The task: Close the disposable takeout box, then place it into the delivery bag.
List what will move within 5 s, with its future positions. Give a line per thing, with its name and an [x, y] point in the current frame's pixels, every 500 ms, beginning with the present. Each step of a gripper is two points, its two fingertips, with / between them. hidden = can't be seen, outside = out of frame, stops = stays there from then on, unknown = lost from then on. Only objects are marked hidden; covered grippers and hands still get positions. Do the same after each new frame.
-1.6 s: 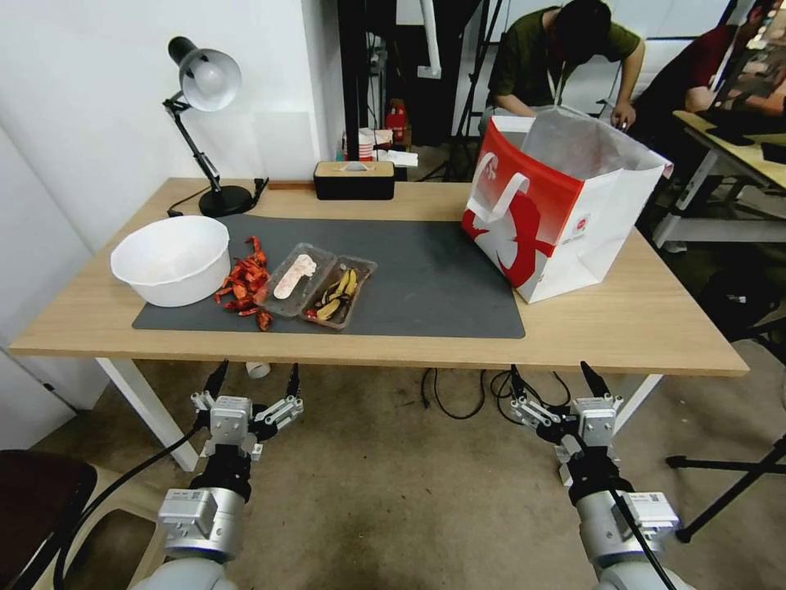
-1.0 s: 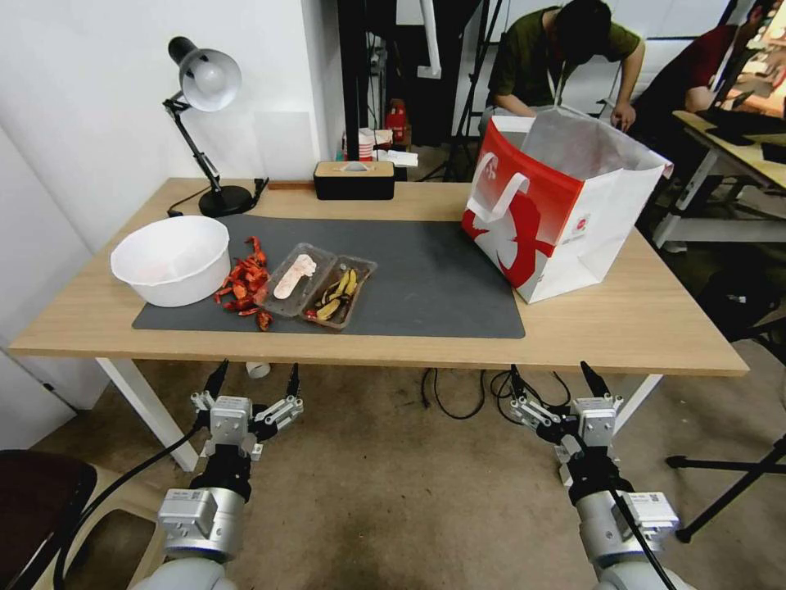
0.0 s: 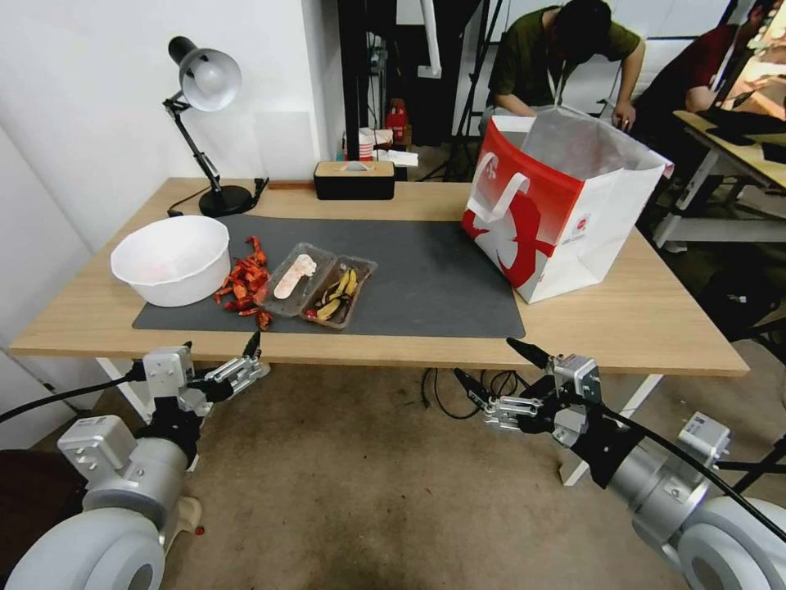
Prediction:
robot's left gripper: [192, 342]/[258, 333] [199, 343]/[264, 335] [202, 338]/[267, 332] [204, 336]/[269, 332] [194, 333]/[261, 329] [180, 340]/[249, 334] [176, 349]/[246, 342] [177, 352]/[246, 344] [177, 345]/[246, 338] stops
robot's right gripper: [509, 339]/[458, 368] [516, 332]/[464, 358] [520, 326]/[468, 351] [521, 309]/[470, 335] [500, 284]/[454, 312] [448, 241]/[399, 257] [413, 252]/[364, 247] [390, 271]/[343, 260] [383, 276]/[335, 266] [388, 275]/[339, 271] [389, 296]/[340, 301]

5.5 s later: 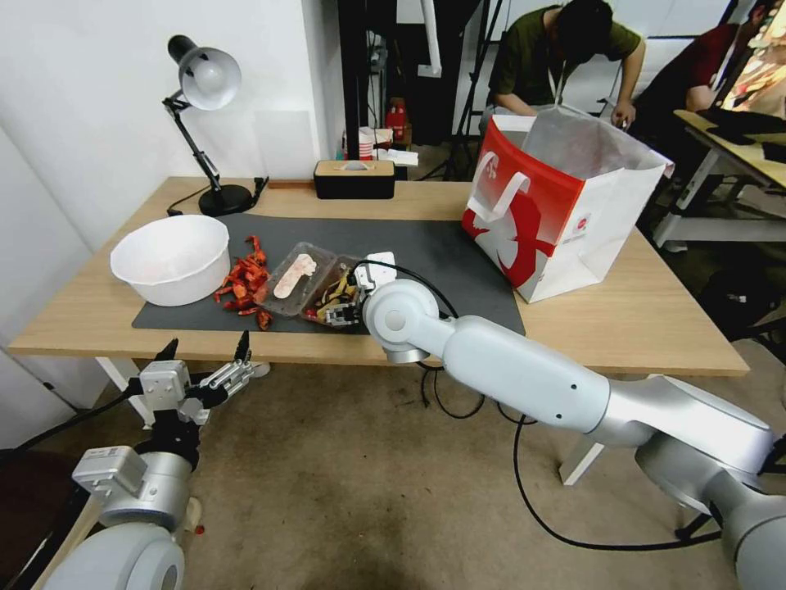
clear plastic takeout box: [317, 285] [317, 281] [322, 280] [333, 282] [339, 282] stops
robot's left gripper: [178, 340]/[246, 332] [178, 336]/[245, 328] [177, 333]/[245, 326] [179, 330]/[246, 324] [182, 330]/[249, 323] [182, 330]/[249, 323] [179, 328]/[247, 322] [178, 328]/[246, 321] [177, 328]/[245, 321] stops
robot's right gripper: [381, 304]/[333, 311] [379, 297]/[331, 306] [385, 298]/[338, 307] [399, 296]/[352, 304] [409, 296]/[363, 304] [415, 291]/[370, 300] [416, 290]/[370, 300] [415, 282]/[367, 289] [423, 250]/[374, 247] [476, 215]/[422, 226] [586, 211]/[515, 248]

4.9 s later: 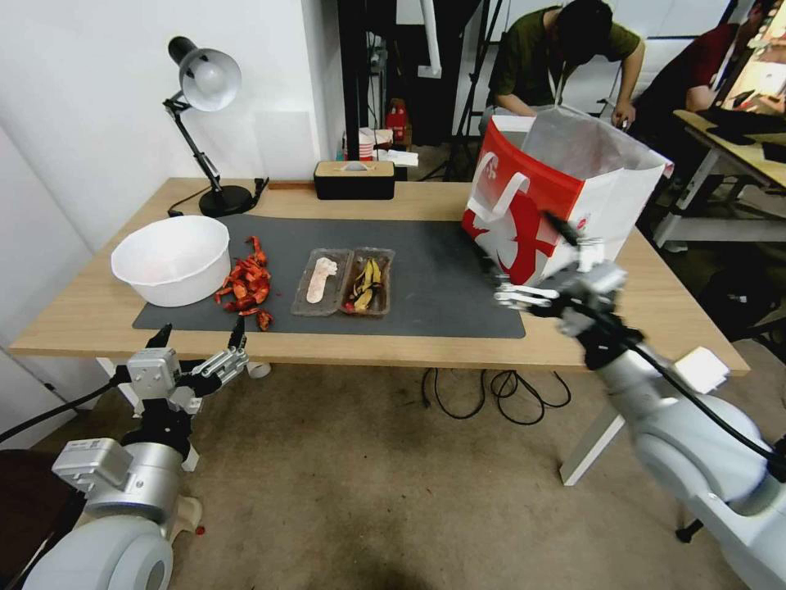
clear plastic takeout box: [344, 281] [344, 281] [344, 281] [344, 281] [344, 281] [344, 281] [344, 281] [344, 281] [344, 281] [346, 277] [361, 270]
robot's left gripper: [172, 325]/[241, 318] [177, 328]/[246, 321] [193, 338]/[259, 331] [280, 328]/[316, 299] [334, 309]/[365, 274] [334, 314]/[365, 278] [334, 321]/[364, 285] [328, 317]/[357, 281] [328, 316]/[355, 279] [328, 308]/[353, 270] [326, 286]/[349, 248]
robot's right gripper: [559, 209]/[492, 246] [655, 300]/[586, 321] [608, 350]/[551, 364] [598, 353]/[539, 371] [602, 351]/[540, 368] [612, 351]/[548, 366] stops

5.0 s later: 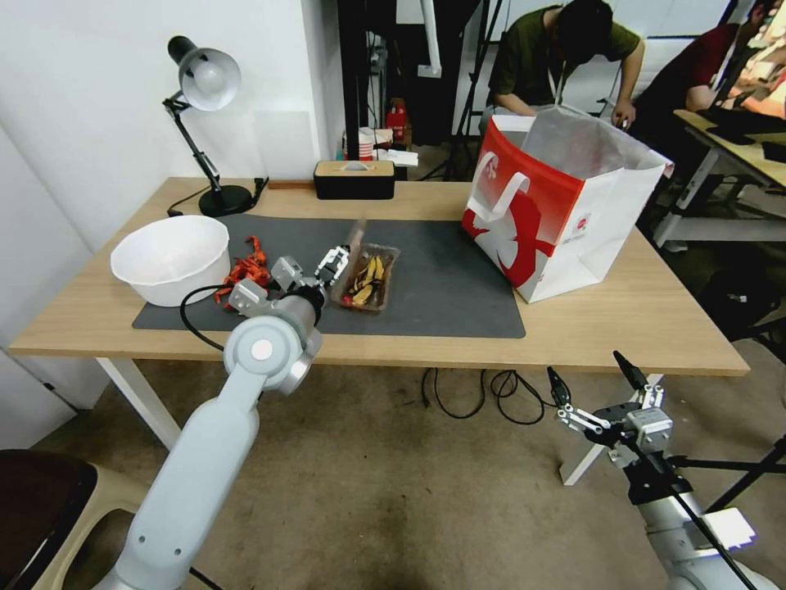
robot's left gripper: [326, 286]/[349, 248] [356, 276]/[382, 240] [351, 230]/[393, 220] [368, 218]/[383, 235] [373, 273]/[373, 273] [365, 280]/[365, 280] [367, 280]/[367, 281] [367, 281]/[367, 281] stops
robot's right gripper: [617, 351]/[552, 367] [633, 349]/[566, 364] [631, 336]/[563, 353] [611, 315]/[548, 329] [579, 285]/[536, 277] [540, 283]/[513, 257] [512, 271]/[490, 240] [470, 273]/[446, 245] [447, 273]/[421, 248] [424, 259]/[394, 236] [416, 273]/[385, 250]

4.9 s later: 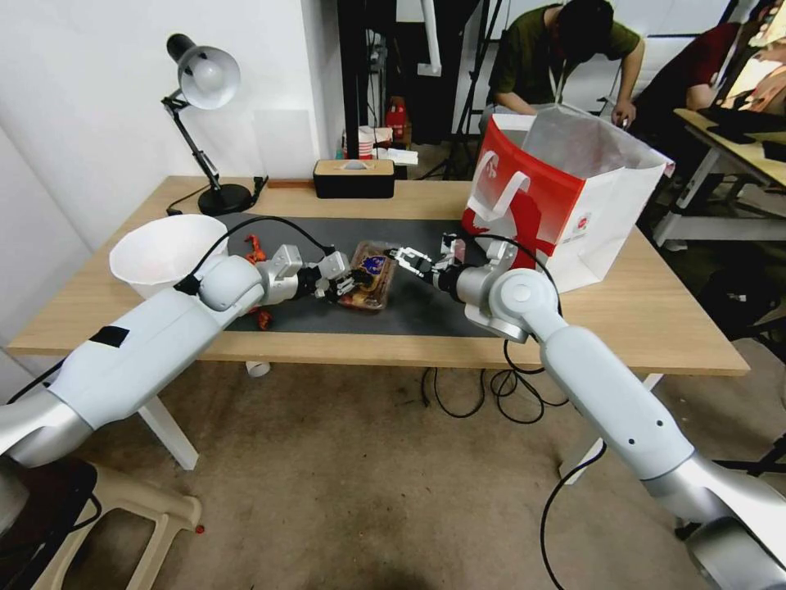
clear plastic takeout box: [368, 277] [368, 277] [368, 277] [366, 277] [364, 277] [376, 267] [389, 252] [402, 215] [496, 130] [649, 55] [668, 76]
robot's left gripper: [371, 277]/[371, 277] [372, 275]/[372, 276] [374, 274]/[374, 274] [377, 272]/[377, 272] [376, 267]/[376, 267] [369, 272]/[369, 272] [326, 269]/[326, 269] [296, 278]/[306, 291] [257, 308]/[293, 344] [261, 319]/[302, 359] [263, 327]/[303, 366]
robot's right gripper: [417, 271]/[387, 249] [406, 276]/[375, 253] [395, 272]/[363, 249] [385, 275]/[364, 258] [380, 271]/[377, 268] [391, 264]/[391, 264] [402, 244]/[402, 244] [414, 216]/[414, 215] [513, 126]/[513, 126] [714, 12]/[714, 12] [688, 77]/[688, 77]

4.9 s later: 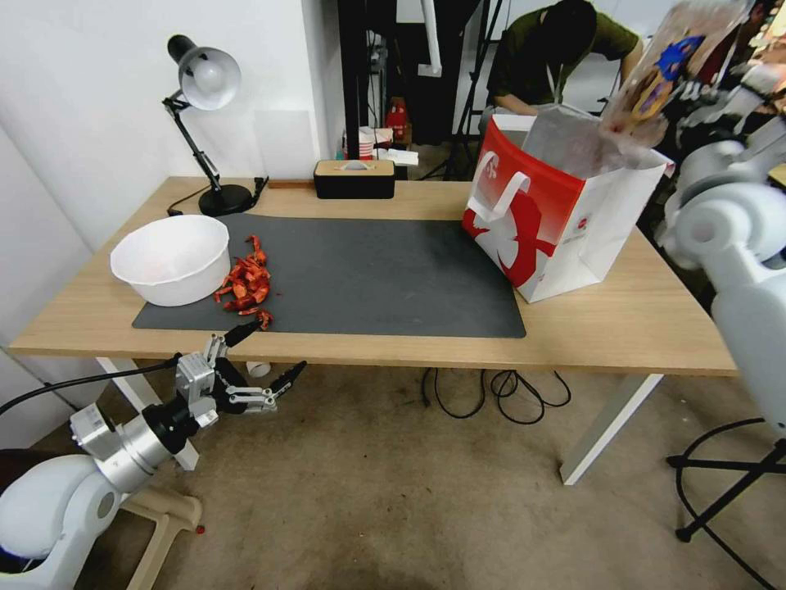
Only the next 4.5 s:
clear plastic takeout box: [671, 71] [657, 97] [640, 124] [606, 159] hidden hidden hidden hidden hidden hidden
robot's left gripper: [264, 324]/[304, 364] [263, 333]/[303, 371] [265, 338]/[305, 375] [268, 336]/[308, 373] [265, 327]/[304, 363] [215, 300]/[266, 329] [106, 322]/[178, 328] [130, 376]/[198, 379] [135, 390]/[201, 394] [136, 389]/[201, 392]
robot's right gripper: [691, 67]/[691, 67] [681, 89]/[680, 89] [653, 126]/[653, 126] [636, 136]/[623, 132] [631, 132]/[591, 123] [613, 118]/[552, 131] [619, 242]/[557, 273] [646, 365]/[584, 371] [636, 370]/[575, 372] [632, 374]/[570, 376]

